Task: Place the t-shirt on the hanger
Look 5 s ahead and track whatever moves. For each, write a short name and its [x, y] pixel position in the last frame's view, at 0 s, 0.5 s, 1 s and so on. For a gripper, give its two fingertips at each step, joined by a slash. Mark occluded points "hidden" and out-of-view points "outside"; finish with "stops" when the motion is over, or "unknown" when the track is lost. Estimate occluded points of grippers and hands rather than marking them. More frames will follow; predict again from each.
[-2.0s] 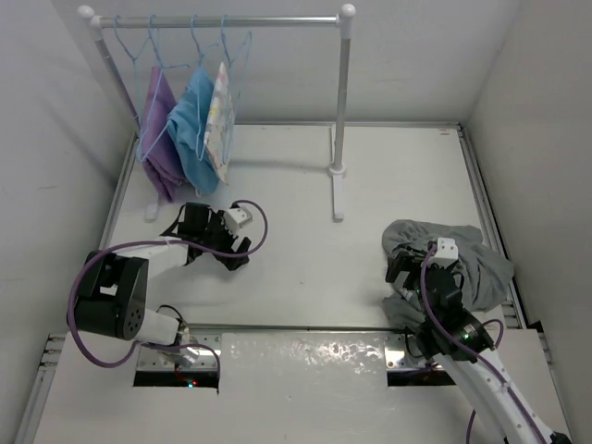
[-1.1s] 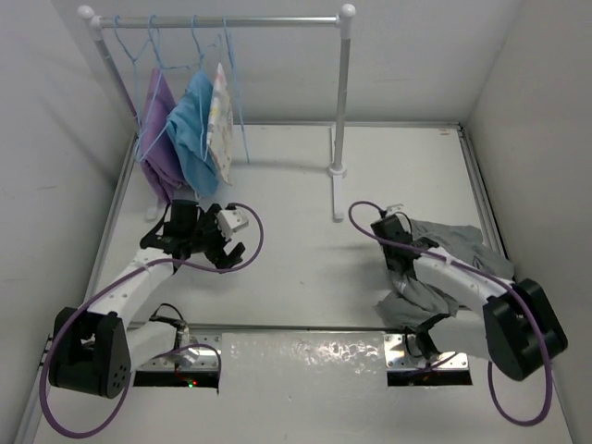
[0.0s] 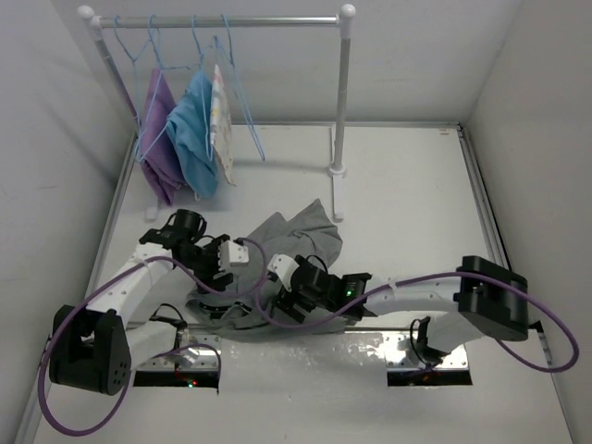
gray t-shirt: [278, 278] [289, 273] [303, 266] [305, 266] [310, 265] [319, 260] [322, 257] [315, 258] stops
robot's left gripper: [224, 265]/[225, 289] [219, 250]/[226, 275] [240, 254]/[243, 280] [265, 291]/[261, 320] [270, 303]/[269, 310] [273, 269]/[273, 271] [288, 228]/[289, 230] [280, 242]/[281, 244] [276, 246]/[277, 248] [266, 252]/[266, 255] [267, 268]/[270, 288]
robot's right gripper: [286, 306]/[300, 279] [329, 266]/[330, 265] [346, 257]/[351, 254] [307, 289]/[318, 277] [315, 297]/[329, 286] [338, 282]/[340, 281] [313, 253]/[332, 236] [321, 253]/[341, 242] [310, 265]/[327, 256] [325, 262]/[327, 262] [328, 264]/[329, 264]

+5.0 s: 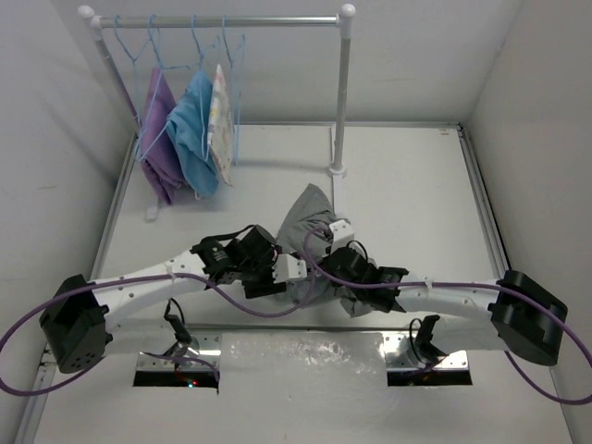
robot's left gripper: [265, 269]/[267, 290] [268, 269]/[269, 271] [262, 205]/[263, 207] [249, 177]/[250, 180] [265, 258]/[267, 276] [310, 253]/[314, 278] [315, 255]/[316, 257] [298, 230]/[299, 232] [289, 227]/[289, 229] [287, 216]/[295, 230] [283, 197]/[294, 222]
robot's right gripper: [329, 264]/[330, 263] [329, 260]/[331, 260] [334, 242]/[335, 242] [341, 205]/[342, 204] [335, 251]/[336, 250] [350, 240]/[352, 240] [352, 246]/[354, 245] [351, 246]/[352, 246] [345, 243]/[346, 243] [348, 239]/[354, 237] [339, 235]/[368, 227]

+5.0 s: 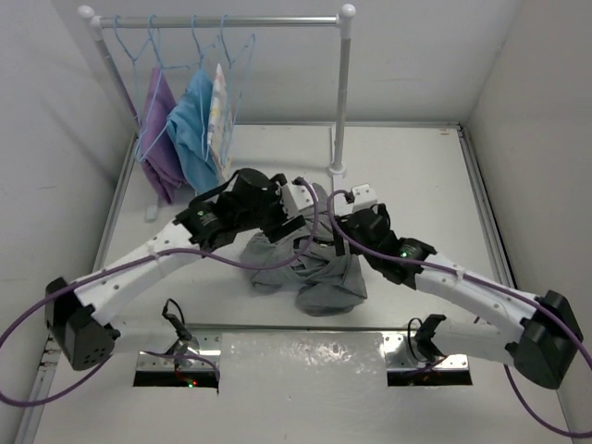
light blue wire hanger: [235, 92] [235, 92] [235, 92] [238, 91] [262, 85] [248, 61] [267, 134] [288, 200] [304, 229] [312, 239] [314, 237]
robot's left gripper: [283, 200]/[294, 224] [222, 108]/[255, 131] [220, 104]/[245, 117] [235, 113]/[244, 118] [235, 111]/[237, 112] [219, 95]/[221, 96] [219, 150]/[220, 152] [247, 209]/[247, 211] [262, 229]/[261, 231] [264, 228]/[264, 231] [265, 226]/[265, 229]
robot's right gripper: [338, 236]/[367, 228] [344, 235]/[371, 227] [346, 242]/[372, 234] [348, 244]/[374, 236] [350, 247]/[376, 239] [353, 247]/[379, 239] [351, 250]/[383, 234] [327, 229]/[352, 201] [301, 222]/[318, 198] [300, 222]/[308, 209] [302, 223]/[309, 212]

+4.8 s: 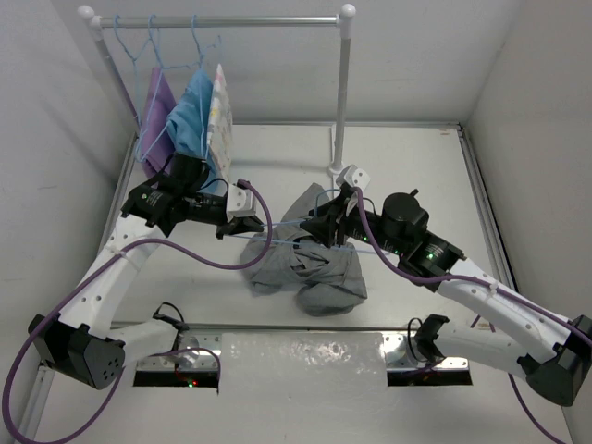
light blue wire hanger: [314, 234] [314, 241] [360, 252] [388, 257] [395, 257] [385, 249] [368, 234] [364, 232] [359, 236] [349, 244] [333, 250]
robot's left gripper: [265, 227]/[264, 230] [269, 216]/[268, 241] [269, 192]/[275, 227] [292, 231]/[300, 246] [293, 241]/[296, 247] [293, 226]/[294, 227] [294, 226]/[295, 227] [300, 227]/[300, 228] [321, 216]/[321, 218] [319, 232]/[320, 239] [279, 198]/[285, 216]
robot's right gripper: [301, 222]/[308, 212] [306, 233]/[313, 222] [339, 241]/[348, 233] [364, 237]/[375, 232] [370, 237]/[381, 232] [358, 221]/[370, 216] [335, 214]/[346, 208] [323, 217]/[333, 211] [319, 229]/[328, 222] [320, 238]/[329, 232] [319, 238]/[328, 232]

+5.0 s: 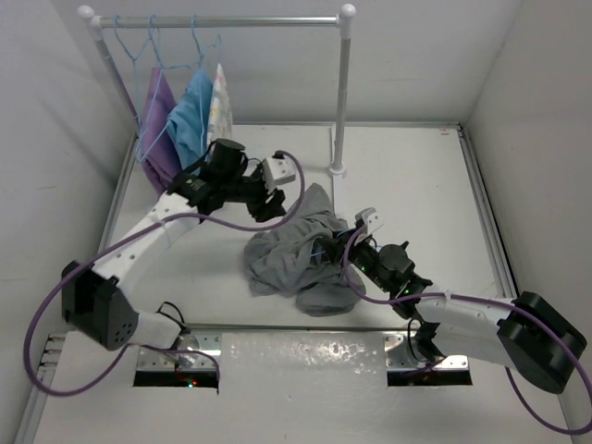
light blue wire hanger: [333, 250] [332, 250] [331, 250] [331, 249] [331, 249] [322, 248] [319, 255] [316, 261] [304, 251] [298, 241] [297, 235]
robot's left gripper: [282, 197]/[288, 214] [282, 248]/[277, 283] [290, 254]/[288, 278] [302, 251]/[302, 260] [306, 257]/[306, 259] [299, 250]/[299, 252] [286, 246]/[286, 248] [280, 258]/[280, 260] [279, 255]/[279, 257] [263, 234]/[263, 236] [270, 230]/[270, 232]
robot's right gripper: [319, 238]/[328, 232] [320, 238]/[329, 232] [320, 238]/[329, 233] [321, 236]/[329, 231] [321, 236]/[330, 231] [321, 240]/[347, 226] [367, 222]/[385, 218] [332, 235]/[354, 227] [343, 238]/[344, 238] [375, 239]/[376, 239] [340, 231]/[341, 230]

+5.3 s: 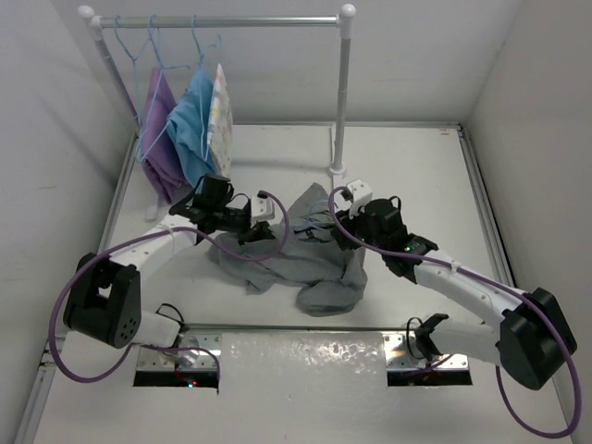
light blue wire hanger: [300, 236] [303, 238] [304, 238] [304, 240] [308, 246] [315, 253] [319, 253] [325, 255] [328, 256] [325, 255] [320, 253]
robot's left gripper: [276, 235]/[276, 237] [280, 238]/[280, 240] [282, 237]/[282, 239] [281, 240]/[281, 242] [281, 240]/[281, 243] [270, 225]/[264, 249] [254, 233]/[255, 238] [245, 228]/[245, 230] [241, 227]/[243, 230] [263, 218]/[264, 240] [302, 236]/[301, 249]
robot's right gripper: [331, 232]/[343, 225] [336, 234]/[351, 219] [310, 236]/[320, 221] [303, 229]/[306, 225] [299, 230]/[300, 229] [312, 237]/[312, 236] [316, 239]/[316, 238] [323, 240]/[324, 239] [328, 246]/[328, 245] [320, 244]/[321, 243] [315, 241]/[315, 239]

